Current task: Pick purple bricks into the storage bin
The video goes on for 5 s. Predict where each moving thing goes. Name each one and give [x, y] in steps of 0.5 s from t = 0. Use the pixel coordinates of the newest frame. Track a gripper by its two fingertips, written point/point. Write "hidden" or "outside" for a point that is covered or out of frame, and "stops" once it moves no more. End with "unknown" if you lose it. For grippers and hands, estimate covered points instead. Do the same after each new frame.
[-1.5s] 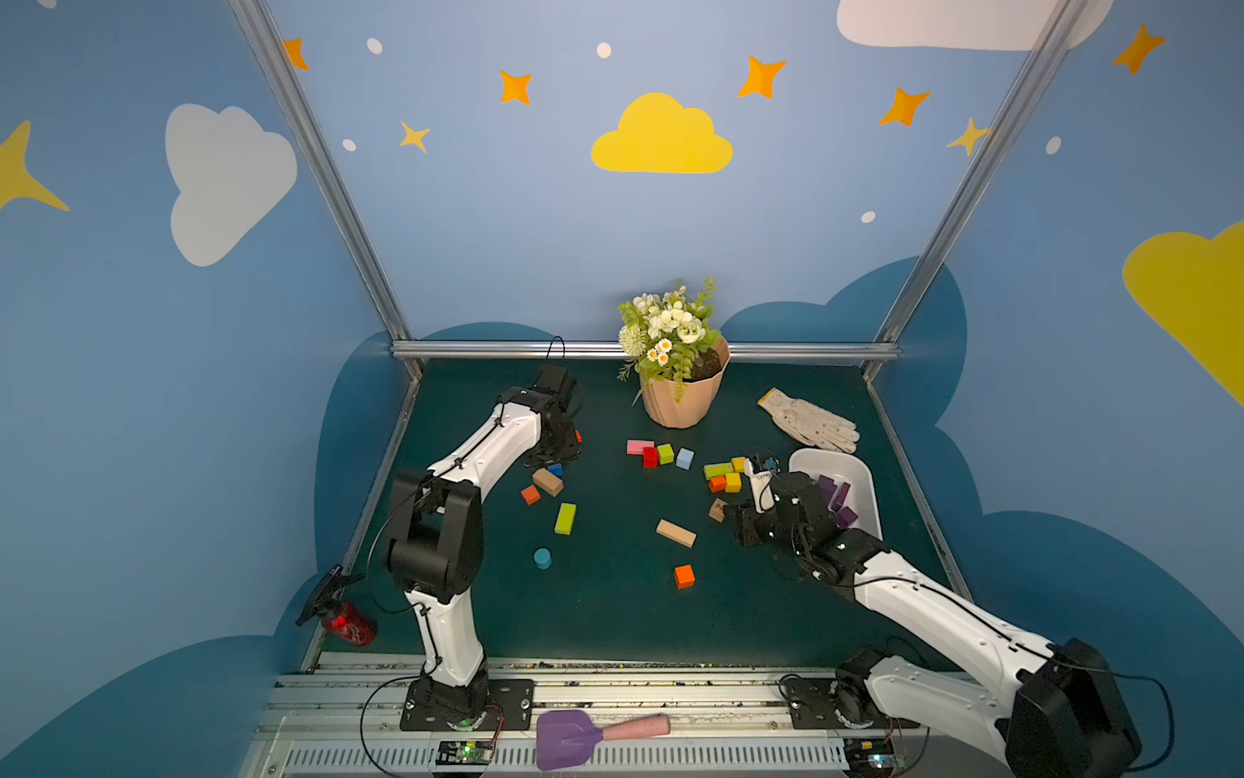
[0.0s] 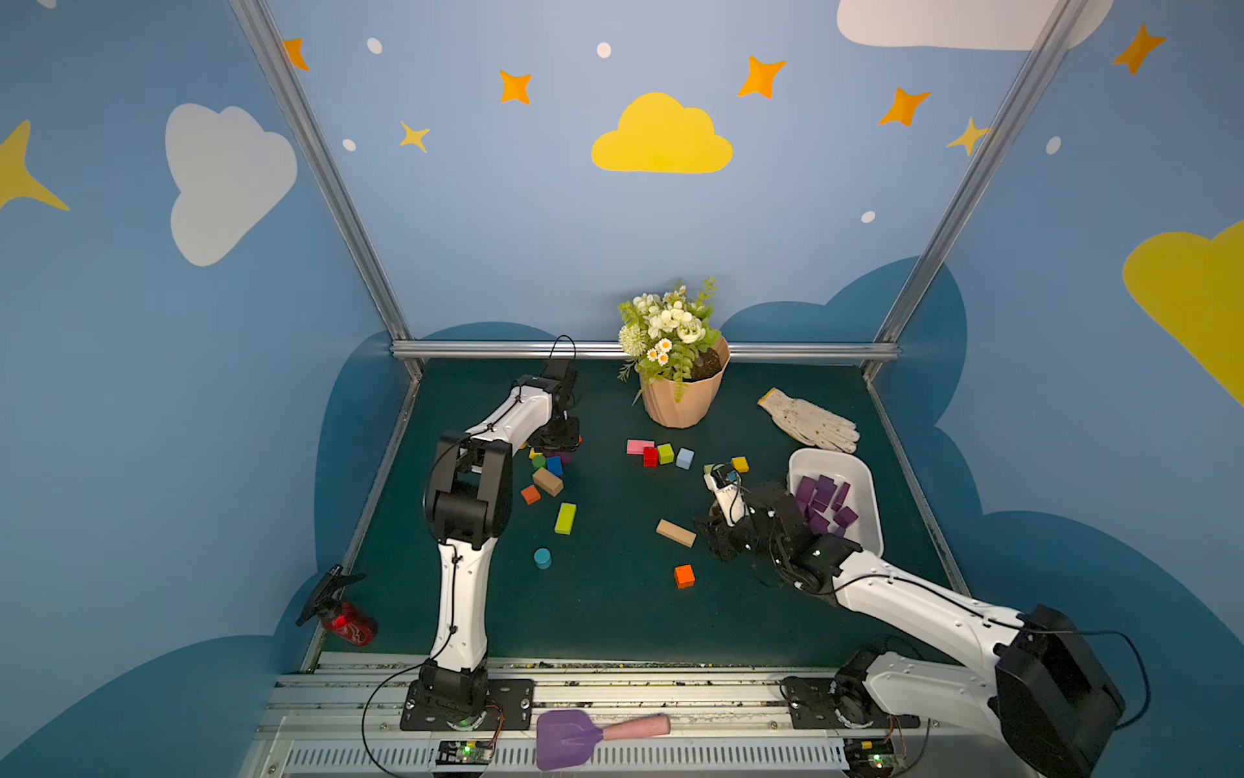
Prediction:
purple brick: [568, 455] [577, 462] [587, 469] stops
left gripper: [575, 442]/[571, 453] [593, 452]/[580, 462] [610, 462]/[588, 471] [619, 470]/[592, 477] [613, 473]/[588, 478] [608, 459]/[596, 476] [612, 452]/[600, 470] [610, 451]/[597, 469] [610, 453]/[597, 469] [609, 455]/[595, 472] [607, 461]/[600, 480]

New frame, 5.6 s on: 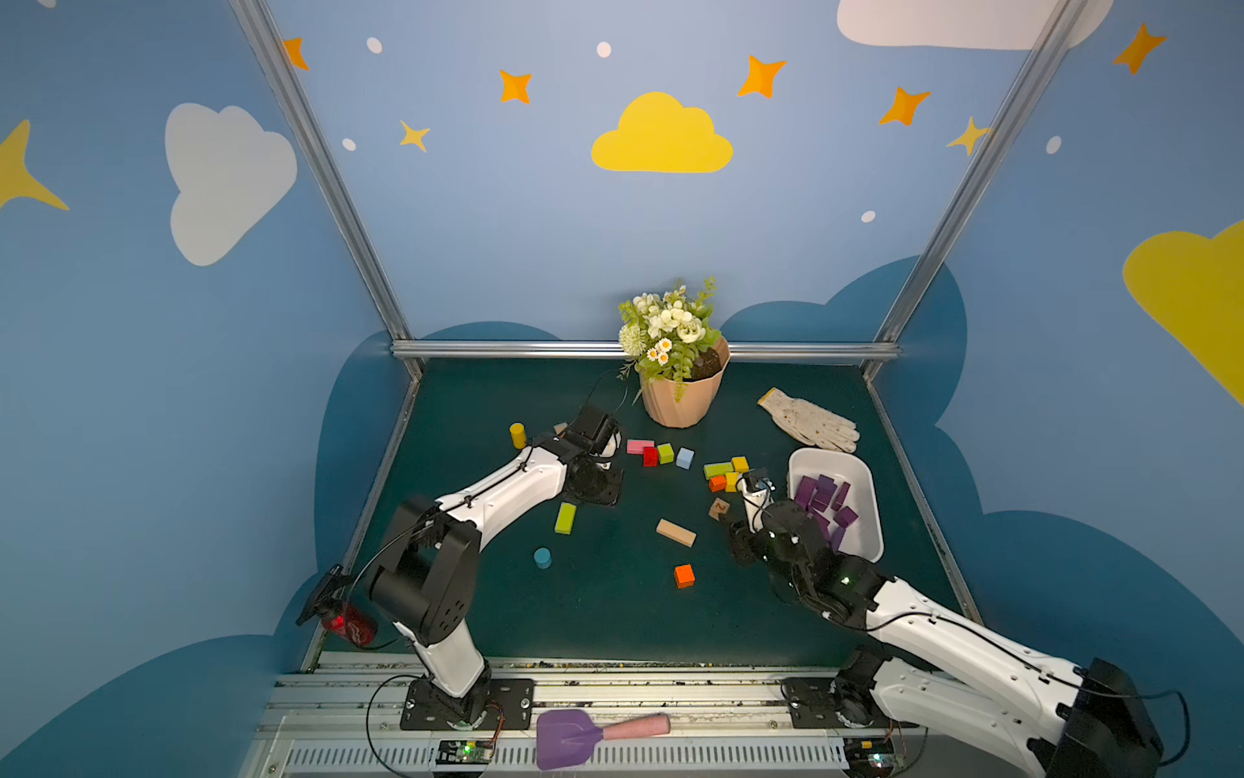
white storage bin: [834, 504] [834, 506] [830, 508] [828, 510] [802, 511] [791, 512] stops
left gripper: [622, 482]/[616, 504] [665, 490]/[657, 510] [696, 496]/[686, 515] [700, 496]/[686, 515] [693, 495]/[681, 515] [714, 492]/[701, 515] [711, 490]/[699, 515] [639, 460]/[635, 487] [590, 446]/[588, 479] [573, 455]/[575, 488] [570, 453]/[571, 482]
right gripper: [733, 535]/[741, 562] [787, 510]/[785, 537] [809, 506]/[805, 531] [776, 496]/[779, 519] [773, 482]/[775, 507] [819, 473]/[817, 494] [796, 479]/[796, 506] [747, 499]/[752, 526] [699, 506]/[717, 531] [690, 511]/[713, 535] [688, 510]/[709, 531]

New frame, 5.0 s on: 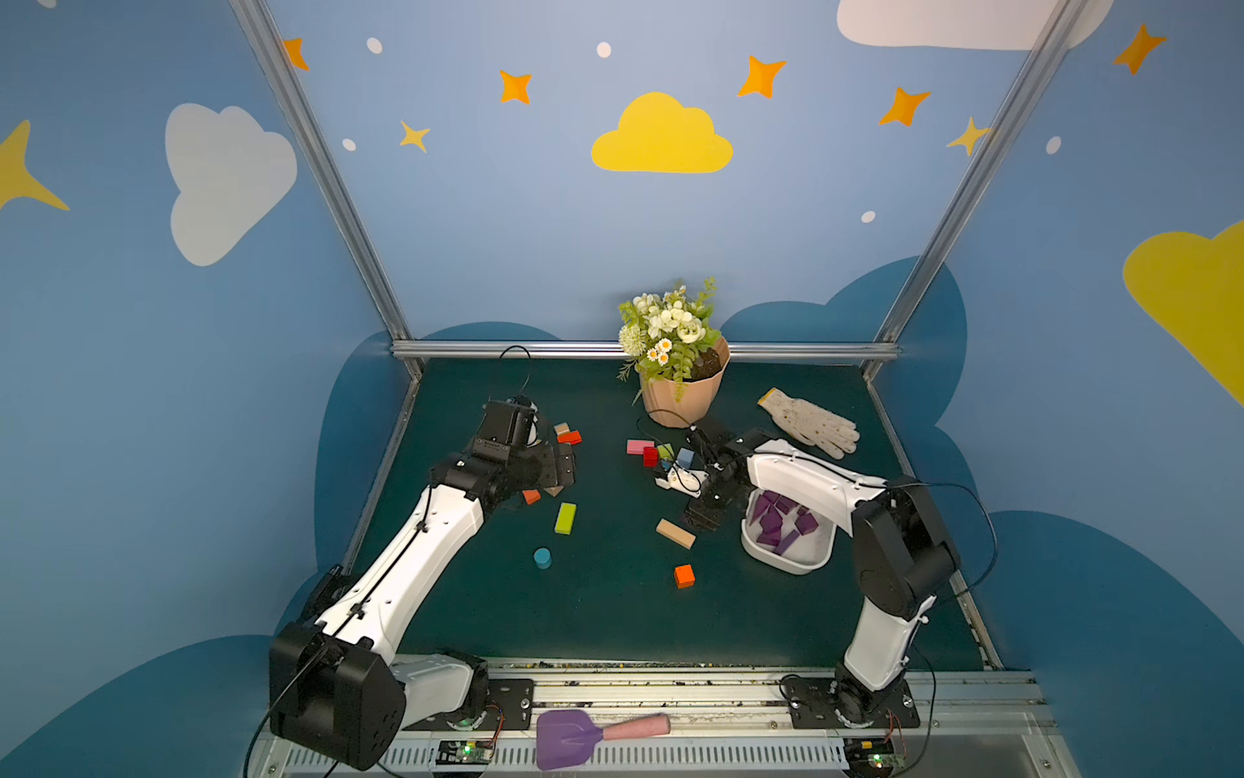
purple brick: [694, 517] [694, 517] [694, 517] [694, 516] [696, 497] [716, 491] [746, 496] [775, 501] stops
right gripper: [688, 510]/[709, 531] [686, 510]/[709, 529] [686, 512]/[709, 529] [688, 510]/[706, 524] [695, 491]/[709, 508] [714, 484]/[727, 502] [742, 486]/[753, 505] [770, 488]/[778, 509] [768, 488]/[776, 510] [764, 468]/[769, 492] [774, 443]/[776, 470]

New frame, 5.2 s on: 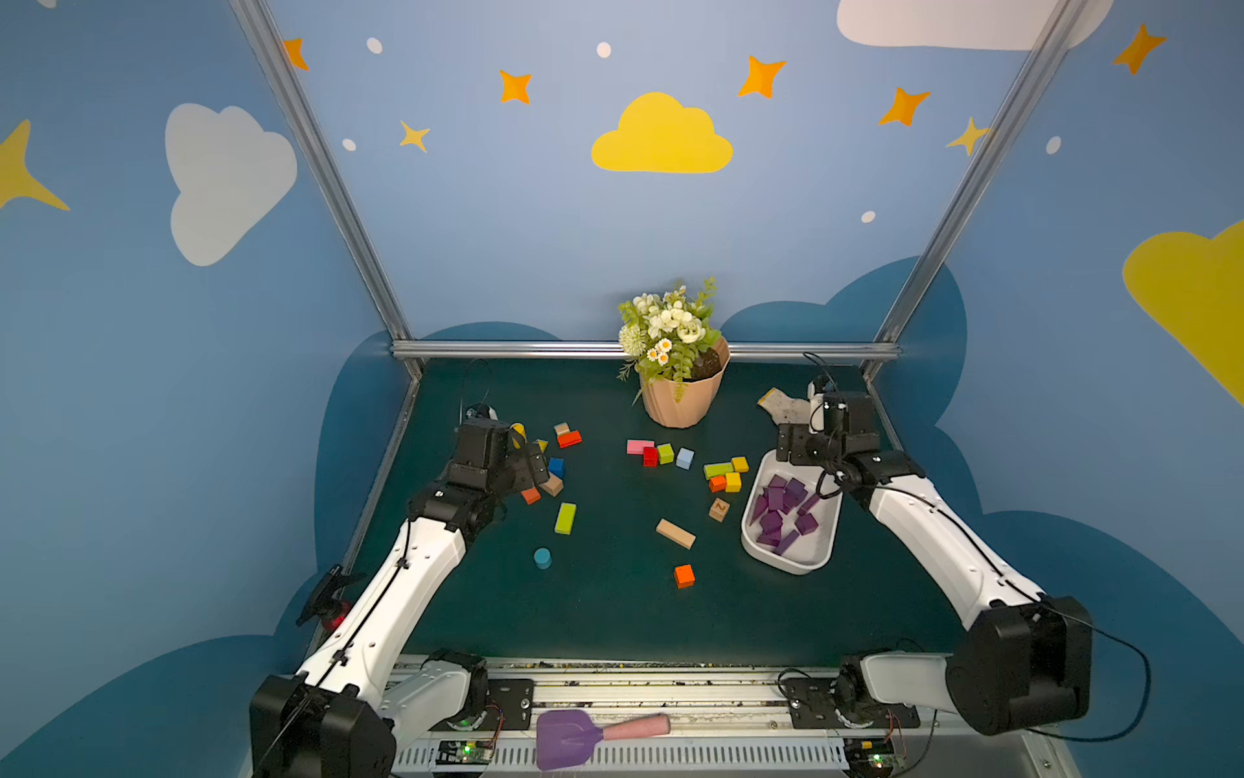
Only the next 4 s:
left gripper: [540, 451]/[544, 482] [515, 445]/[521, 477] [502, 459]/[509, 487] [493, 470]/[501, 496] [497, 469]/[507, 494] [505, 475]/[513, 497] stops
right gripper: [779, 434]/[779, 461] [807, 453]/[803, 480] [796, 465]/[795, 494] [787, 474]/[789, 506] stops

